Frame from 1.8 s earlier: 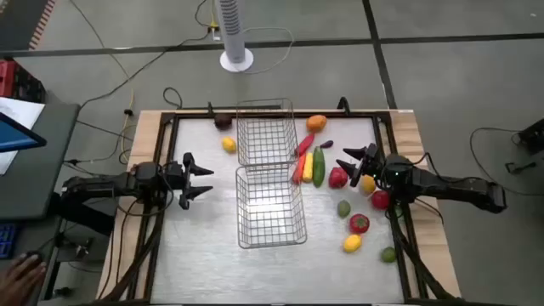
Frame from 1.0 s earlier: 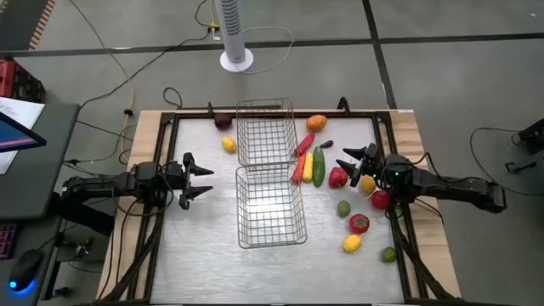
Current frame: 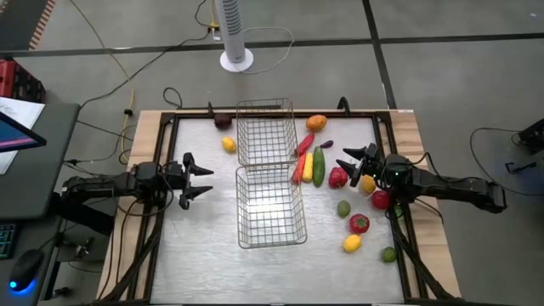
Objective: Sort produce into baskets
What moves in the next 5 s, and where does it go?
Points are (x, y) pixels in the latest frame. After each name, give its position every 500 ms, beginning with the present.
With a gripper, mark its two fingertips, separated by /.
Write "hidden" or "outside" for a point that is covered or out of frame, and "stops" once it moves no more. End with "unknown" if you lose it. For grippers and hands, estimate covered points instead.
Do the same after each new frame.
robot's left gripper: (214, 174)/(213, 187) (214, 174)/(213, 187) (214, 174)/(213, 187) (213, 173)/(213, 187) (214, 172)/(213, 186) (209, 157)/(212, 167) (209, 142)/(215, 149) (215, 136)/(222, 143) (223, 139)/(230, 149) (226, 131)/(234, 146) (228, 131)/(235, 146)
robot's right gripper: (336, 160)/(343, 150) (336, 160)/(343, 150) (336, 160)/(343, 150) (336, 160)/(343, 150) (337, 159)/(344, 149) (337, 157)/(343, 150) (340, 147)/(346, 137) (337, 144)/(343, 133) (338, 137)/(343, 126) (334, 139)/(337, 125) (333, 135)/(338, 121)

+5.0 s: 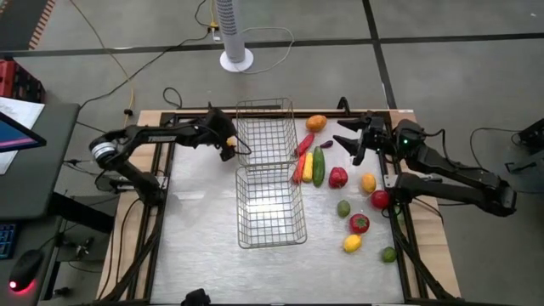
yellow lemon: (230, 142) (218, 147) (221, 145) (222, 144) (231, 139) (245, 132) (260, 126) (274, 125) (281, 124) stops
robot's left gripper: (228, 131)/(235, 146) (223, 133)/(230, 148) (216, 137)/(225, 151) (213, 138)/(221, 151) (214, 139)/(218, 145) (229, 112)/(235, 120) (251, 121)/(259, 132) (228, 108)/(239, 120) (216, 107)/(227, 117) (218, 110)/(228, 119) (222, 119)/(231, 128)

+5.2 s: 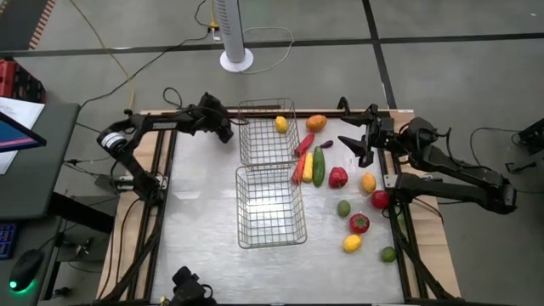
dark purple avocado: hidden (218, 111) (245, 121) (266, 137) (277, 148) (272, 149) stops
robot's left gripper: (220, 120)/(229, 129) (216, 105)/(225, 114) (244, 112)/(252, 123) (257, 122)/(267, 137) (254, 139)/(263, 159) (234, 143)/(244, 164) (240, 157)/(246, 179) (238, 161)/(242, 183) stops
robot's right gripper: (339, 135)/(341, 117) (339, 134)/(341, 116) (339, 133)/(342, 115) (331, 131)/(336, 114) (314, 140)/(320, 127) (322, 166)/(329, 154) (313, 168)/(323, 158) (317, 169)/(325, 160) (321, 162)/(326, 156) (318, 169)/(325, 158) (321, 170)/(329, 160)

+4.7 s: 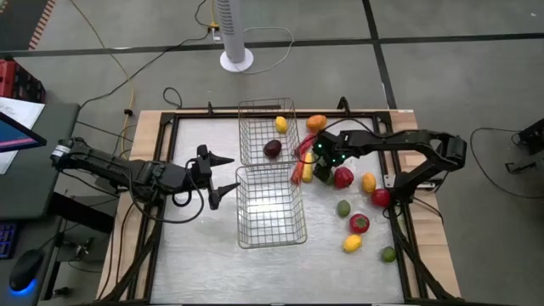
green cucumber: (323, 166) (323, 164) (320, 158) (308, 155) (282, 182) (276, 192) (276, 202) stops
yellow corn cob: (308, 167) (308, 167) (308, 167) (308, 167) hidden hidden hidden (307, 168) (308, 168) (312, 163) (319, 152)
robot's right gripper: (317, 171)/(326, 159) (323, 169)/(330, 161) (322, 160)/(327, 151) (301, 164)/(305, 152) (286, 189)/(287, 176) (281, 199)/(281, 182) (299, 174)/(304, 155) (311, 168)/(319, 154) (305, 174)/(313, 162) (311, 171)/(316, 163) (320, 162)/(324, 154)

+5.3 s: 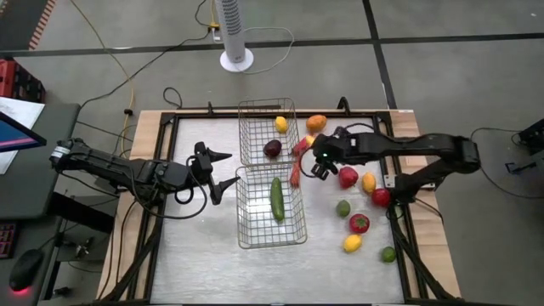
yellow lemon: (280, 124) (280, 124) (280, 124) (280, 124) (280, 124) (280, 124) (280, 123) (283, 122) (279, 121) (261, 134) (256, 139)
dark purple avocado: (272, 149) (272, 149) (272, 149) (272, 149) (272, 149) (271, 148) (274, 148) (282, 149) (281, 148) (269, 154) (264, 157)
green cucumber: (277, 199) (277, 199) (279, 202) (286, 202) (285, 202) (285, 202) (285, 204) (285, 208) stops
yellow corn cob: (320, 148) (278, 191) (262, 223) (269, 224) (270, 224) (270, 224) (271, 226) (274, 232) stops
red chili pepper: (303, 144) (303, 144) (303, 144) (303, 144) (303, 144) (303, 144) (307, 144) (317, 145) (320, 144) (315, 144) (315, 151)
robot's left gripper: (232, 156)/(240, 176) (232, 155)/(240, 175) (232, 155)/(240, 175) (232, 154)/(240, 174) (231, 152)/(240, 172) (231, 153)/(240, 173) (231, 154)/(240, 174) (231, 154)/(240, 174) (231, 154)/(240, 174) (232, 154)/(240, 174) (248, 158)/(256, 177)
robot's right gripper: (316, 156)/(321, 148) (287, 199)/(286, 183) (308, 163)/(313, 146) (310, 151)/(313, 137) (305, 147)/(307, 134) (303, 147)/(305, 134) (308, 152)/(310, 140) (320, 149)/(320, 145) (325, 146)/(327, 140) (324, 147)/(326, 141) (328, 158)/(328, 152)

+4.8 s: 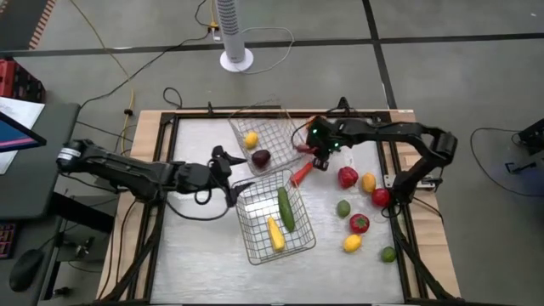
yellow lemon: (251, 139) (264, 139) (264, 139) (264, 139) (264, 139) (263, 138) (262, 137) stops
red chili pepper: (310, 150) (321, 153) (317, 175) (286, 220) (267, 241) stops
orange-red carrot: (303, 173) (303, 173) (303, 173) (303, 173) (303, 173) (303, 174) (303, 175) (303, 176) (303, 176) (307, 175) (323, 172)
robot's left gripper: (247, 161)/(254, 181) (247, 158)/(254, 178) (238, 157)/(245, 177) (238, 156)/(245, 176) (237, 158)/(244, 178) (239, 173)/(241, 194) stops
robot's right gripper: (315, 154)/(317, 149) (330, 155)/(331, 149) (341, 178)/(342, 171) (295, 208)/(292, 197) (310, 174)/(310, 158) (318, 152)/(321, 138) (302, 164)/(303, 150) (310, 173)/(310, 160) (307, 180)/(306, 167) (310, 174)/(310, 169) (336, 174)/(336, 168)

